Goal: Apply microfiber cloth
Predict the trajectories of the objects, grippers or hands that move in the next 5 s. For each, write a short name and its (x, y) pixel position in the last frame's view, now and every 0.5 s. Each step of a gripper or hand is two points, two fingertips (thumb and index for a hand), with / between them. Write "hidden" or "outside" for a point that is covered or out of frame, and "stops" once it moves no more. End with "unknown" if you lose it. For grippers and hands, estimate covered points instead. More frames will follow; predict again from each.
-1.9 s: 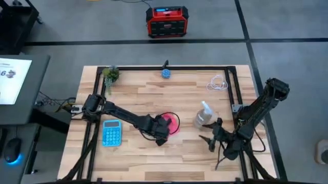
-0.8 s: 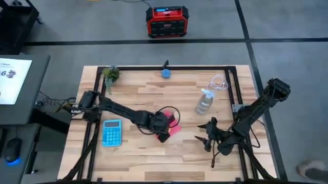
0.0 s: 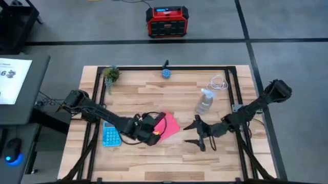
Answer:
pink microfiber cloth: (166, 126) (165, 126) (164, 127) (170, 124) (170, 124) (169, 132) (171, 129) (170, 126) (168, 133) (170, 127) (169, 136)
black smartphone: (155, 123) (150, 125) (148, 125) (147, 124) (155, 129) (166, 132) (168, 133) (168, 131) (168, 134) stops
left gripper: (156, 121)/(158, 124) (150, 126)/(151, 129) (148, 127)/(149, 131) (149, 128)/(149, 131) (157, 133)/(157, 136) (165, 136)/(166, 139) (167, 137)/(168, 140) (168, 136)/(169, 139) (168, 138)/(168, 141) stops
right gripper: (183, 129)/(184, 141) (165, 127)/(166, 138) (161, 123)/(161, 132) (170, 123)/(170, 126) (174, 123)/(173, 126) (171, 133)/(171, 135) (174, 131)/(174, 133) (173, 128)/(172, 131) (170, 136)/(170, 138) (174, 130)/(173, 132) (171, 140)/(171, 142)

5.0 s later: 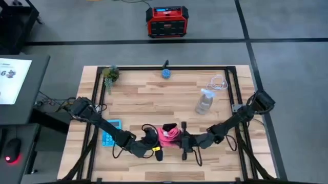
pink microfiber cloth: (169, 136) (168, 134) (171, 134) (175, 131) (177, 139) (174, 142) (176, 135) (181, 127) (171, 133) (166, 134) (166, 131)
black smartphone: (168, 135) (168, 134) (168, 134) (169, 132) (167, 128) (167, 127) (168, 129) (168, 132) stops
left gripper: (168, 140)/(168, 143) (168, 139)/(169, 142) (168, 138)/(169, 141) (168, 137)/(169, 140) (167, 134)/(168, 137) (167, 132)/(168, 135) (168, 134)/(169, 137) (169, 136)/(169, 139) stops
right gripper: (171, 140)/(171, 142) (171, 135)/(171, 138) (174, 136)/(174, 139) (178, 133)/(178, 136) (180, 140)/(180, 142) (176, 140)/(175, 143) (177, 134)/(176, 137) (183, 131)/(182, 134) (173, 138)/(172, 141) (169, 138)/(168, 141) (169, 135)/(168, 138)

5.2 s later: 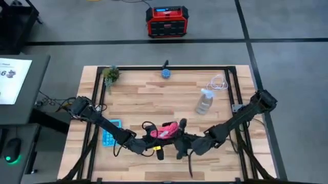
pink microfiber cloth: (165, 131) (165, 133) (166, 136) (165, 137) (172, 130) (176, 124) (173, 126) (167, 139) (165, 136) (171, 124) (169, 137)
right gripper: (169, 135)/(168, 137) (169, 137)/(168, 140) (169, 139)/(169, 142) (168, 140)/(168, 142) (174, 134)/(174, 136) (179, 129)/(178, 131) (177, 130)/(176, 133) (170, 142)/(170, 144) (168, 140)/(168, 143) (175, 129)/(174, 131) (172, 140)/(172, 143)

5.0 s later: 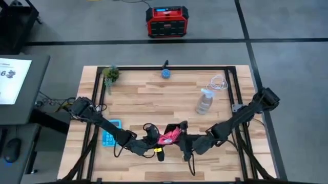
pink microfiber cloth: (169, 137) (174, 130) (176, 133) (179, 131) (181, 128) (191, 136) (194, 139) stops
black smartphone: (172, 133) (172, 133) (172, 133) (172, 133) (171, 132) (170, 131) (172, 134) (173, 137) (174, 139) (177, 138) (188, 135)
right gripper: (172, 140)/(172, 143) (178, 134)/(177, 137) (179, 136)/(179, 139) (182, 134)/(181, 137) (184, 132)/(183, 134) (193, 135)/(192, 138) (193, 135)/(193, 139) (187, 131)/(189, 141) (180, 132)/(183, 141) (180, 135)/(181, 138) (190, 132)/(190, 134)

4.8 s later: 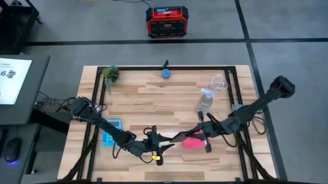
black smartphone: (181, 136) (197, 132) (199, 133) (200, 134) (199, 135) (199, 132) (198, 129) (197, 128) stops
left gripper: (173, 139)/(175, 144) (174, 141)/(175, 146) (192, 135)/(192, 144) (195, 134)/(196, 143) (193, 137)/(195, 141) (189, 136)/(190, 138) (189, 135)/(190, 137) (191, 134)/(192, 137) (193, 133)/(195, 135) (191, 133)/(193, 135) (189, 131)/(191, 133)
right gripper: (185, 134)/(186, 136) (196, 130)/(196, 132) (198, 130)/(198, 133) (198, 131)/(198, 134) (198, 133)/(198, 135) (199, 130)/(198, 133) (198, 128)/(198, 131) (198, 127)/(197, 130) stops

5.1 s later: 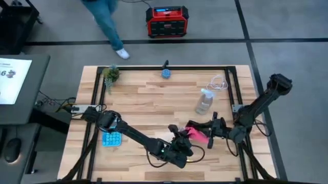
pink microfiber cloth: (196, 134) (192, 140) (196, 141) (197, 141) (194, 142) (196, 144) (197, 140) (198, 143) (201, 152) (202, 141) (197, 145)
black smartphone: (195, 127) (195, 131) (196, 131) (196, 130) (196, 134) (198, 132) (198, 129) (198, 129) (198, 131) (198, 129) (203, 132)
yellow tape measure: hidden (192, 21) (234, 53) (286, 89) (309, 117) (325, 148) hidden hidden hidden hidden hidden
left gripper: (189, 130)/(190, 132) (186, 135)/(187, 137) (190, 137)/(191, 139) (191, 136)/(192, 139) (186, 140)/(187, 142) (187, 140)/(188, 142) (190, 136)/(191, 138) (192, 138)/(194, 140) (194, 145)/(195, 147) (194, 136)/(196, 138) (191, 141)/(192, 143)
right gripper: (196, 125)/(196, 128) (196, 127)/(196, 130) (197, 128)/(197, 132) (197, 127)/(197, 130) (199, 129)/(199, 132) (198, 128)/(198, 131) (198, 127)/(198, 130) (198, 127)/(197, 130) (198, 128)/(198, 131) (198, 127)/(198, 130) (202, 128)/(202, 131)
human hand: outside (147, 16)/(145, 20) (192, 28)/(189, 32) (249, 45)/(245, 51) (298, 78)/(294, 82) (327, 141)/(323, 147) outside outside outside outside outside

